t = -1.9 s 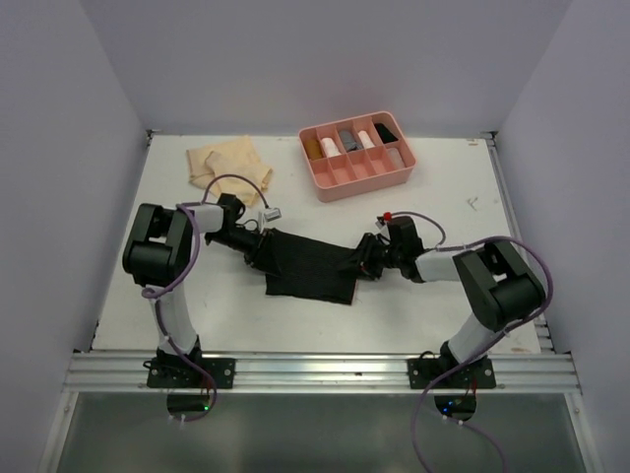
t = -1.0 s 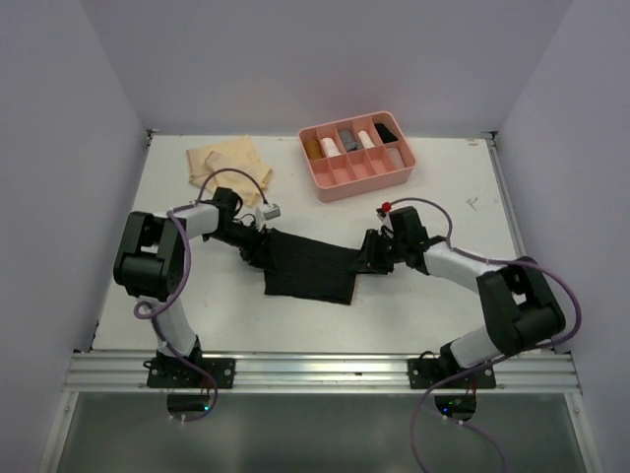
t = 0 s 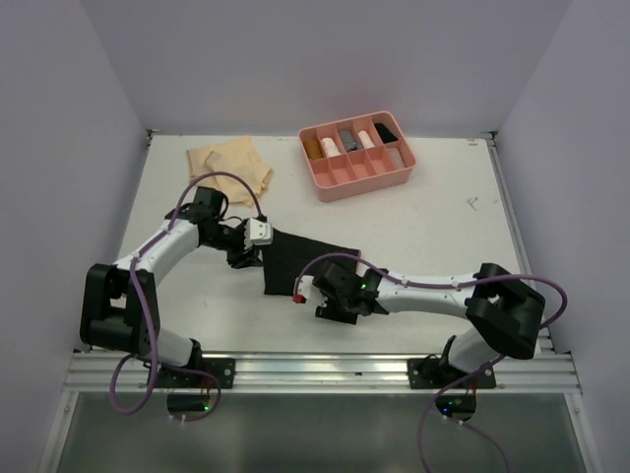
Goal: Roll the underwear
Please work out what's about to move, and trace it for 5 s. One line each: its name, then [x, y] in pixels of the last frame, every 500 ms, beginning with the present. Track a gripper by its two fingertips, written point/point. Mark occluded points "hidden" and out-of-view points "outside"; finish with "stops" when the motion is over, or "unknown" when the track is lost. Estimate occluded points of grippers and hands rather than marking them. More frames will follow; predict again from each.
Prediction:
black underwear: [308, 267] [306, 265] [306, 264] [303, 271] [300, 275] [295, 260] [288, 246] [283, 239] [283, 241] [283, 241] [282, 250]
robot's left gripper: [263, 249]/[263, 264] [267, 288]/[262, 304] [273, 278]/[270, 290] [260, 292]/[260, 292] [268, 267]/[268, 267] [280, 252]/[280, 252] [267, 239]/[267, 239] [266, 241]/[266, 241] [263, 241]/[263, 241] [260, 240]/[261, 240] [257, 244]/[258, 245]
robot's right gripper: [343, 313]/[346, 297] [338, 300]/[338, 300] [338, 300]/[338, 300] [325, 319]/[325, 319] [324, 302]/[324, 302] [329, 277]/[329, 277] [325, 255]/[325, 256] [333, 239]/[333, 239] [335, 247]/[341, 250] [320, 215]/[325, 215] [319, 254]/[319, 254]

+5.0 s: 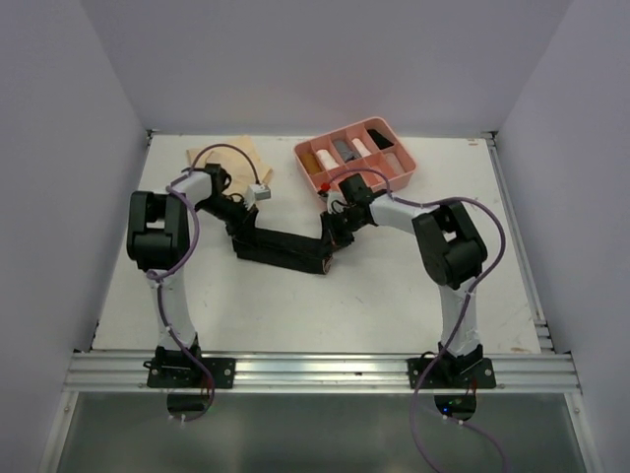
black underwear: [282, 250] [291, 259] [291, 262] [291, 258] [289, 260] [292, 270] [298, 265] [298, 265] [297, 265] [300, 262] [304, 258]
pink divided organizer tray: [355, 161] [350, 193] [347, 170] [346, 162] stops
robot's left gripper: [258, 243]/[258, 245] [276, 241]/[277, 243] [272, 245]/[273, 247] [272, 230]/[273, 234] [267, 214]/[273, 224] [262, 254]/[264, 256] [287, 212]/[291, 215] [231, 151]/[253, 177] [247, 257]/[259, 272] [263, 258]/[272, 263] [290, 231]/[299, 236]
robot's right gripper: [320, 257]/[320, 257] [312, 287]/[322, 286] [316, 242]/[325, 242] [313, 214]/[321, 213] [316, 270]/[321, 269] [309, 301]/[313, 301] [310, 259]/[319, 257] [312, 252]/[329, 246] [308, 289]/[315, 290] [293, 292]/[300, 294] [299, 287]/[306, 290]

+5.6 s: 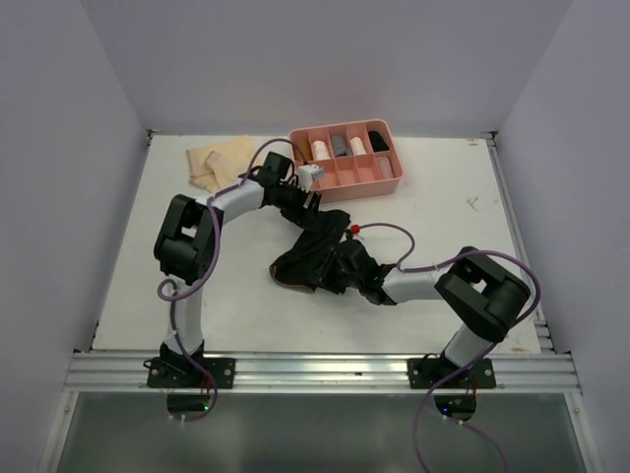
black underwear: [310, 251] [312, 251] [312, 251] [312, 251] [312, 251] [313, 252] [316, 253] [318, 255] [319, 259] [318, 265] [315, 270]
robot's left gripper: [306, 220]/[320, 228] [262, 218]/[278, 232] [270, 249]/[283, 261] [271, 259]/[283, 270] [277, 265]/[278, 266] [282, 269]/[282, 269] [299, 276]/[299, 276] [313, 283]/[313, 283] [310, 292]/[310, 292] [301, 299]/[302, 300] [297, 302]/[298, 303]
robot's right gripper: [307, 277]/[313, 281] [310, 271]/[318, 275] [313, 284]/[320, 288] [309, 285]/[316, 288] [308, 285]/[314, 289] [306, 285]/[312, 289] [307, 288]/[310, 290] [308, 291]/[309, 291] [321, 278]/[327, 281] [348, 267]/[356, 273] [341, 252]/[349, 258]

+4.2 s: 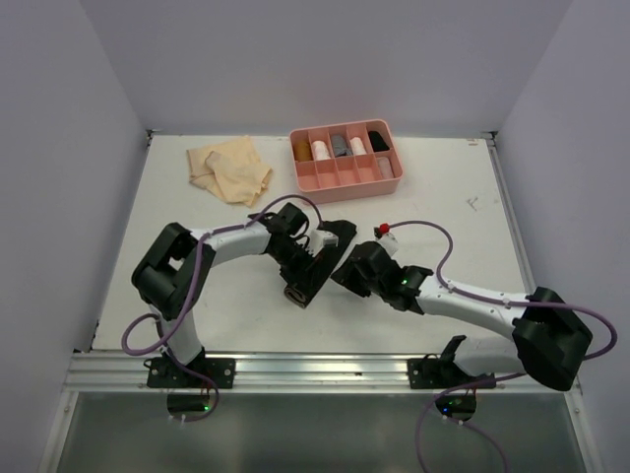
robot's left gripper: [309, 295]/[309, 295] [298, 301]/[299, 303] [297, 302]/[298, 303] [297, 302]/[298, 303] [297, 302]/[298, 304] [297, 302]/[298, 304] [298, 302]/[298, 304] [298, 302]/[298, 304] [291, 301]/[292, 302] stops
robot's right gripper: [332, 275]/[341, 280] [352, 257]/[360, 263] [335, 250]/[344, 256] [327, 246]/[339, 253] [335, 252]/[339, 255] [339, 252]/[339, 252] [345, 240]/[345, 240] [356, 252]/[356, 252] [353, 254]/[353, 254] [352, 254]/[352, 254] [357, 238]/[360, 239]

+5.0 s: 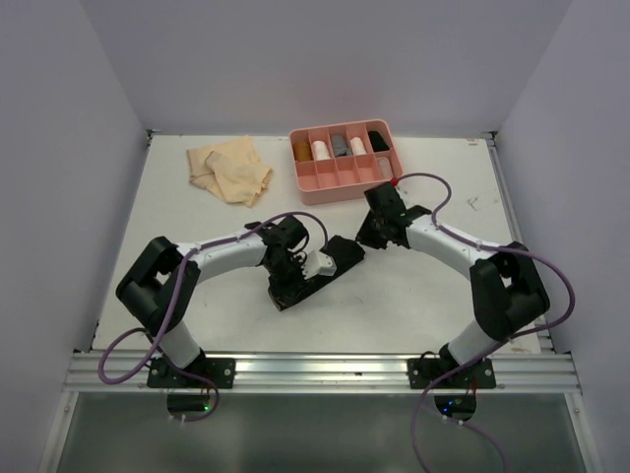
robot's left gripper: [290, 301]/[292, 305] [290, 300]/[293, 309] [291, 300]/[293, 309] [291, 300]/[293, 309] [291, 300]/[293, 309] [291, 300]/[293, 309] [291, 301]/[293, 309] [291, 301]/[293, 309] [287, 305]/[288, 313] [281, 304]/[281, 319] [276, 273]/[279, 281]
robot's right gripper: [357, 239]/[361, 241] [339, 235]/[348, 241] [341, 245]/[349, 249] [344, 243]/[353, 246] [348, 249]/[357, 252] [351, 254]/[358, 256] [354, 253]/[354, 253] [356, 250]/[356, 250] [360, 268]/[360, 268] stops

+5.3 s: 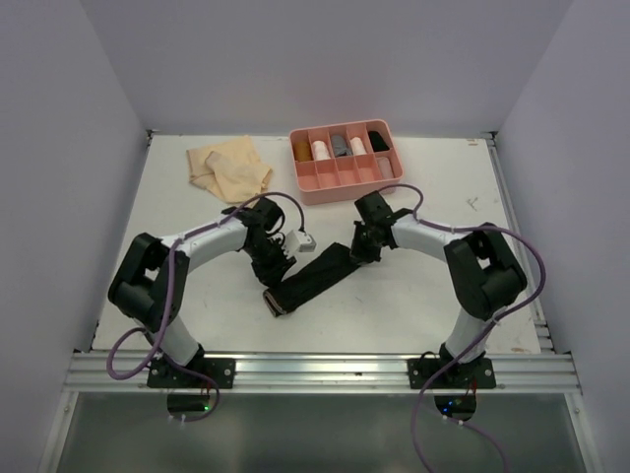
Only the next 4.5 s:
robot's left gripper: [276, 284]/[278, 288] [277, 271]/[280, 285] [288, 271]/[288, 284] [297, 279]/[294, 293] [306, 294]/[301, 309] [301, 293]/[300, 308] [302, 295]/[302, 310] [303, 302]/[303, 303] [301, 292]/[301, 307] [303, 296]/[304, 314]
robot's right gripper: [351, 263]/[351, 263] [339, 236]/[347, 238] [346, 222]/[348, 223] [347, 237]/[349, 237] stops

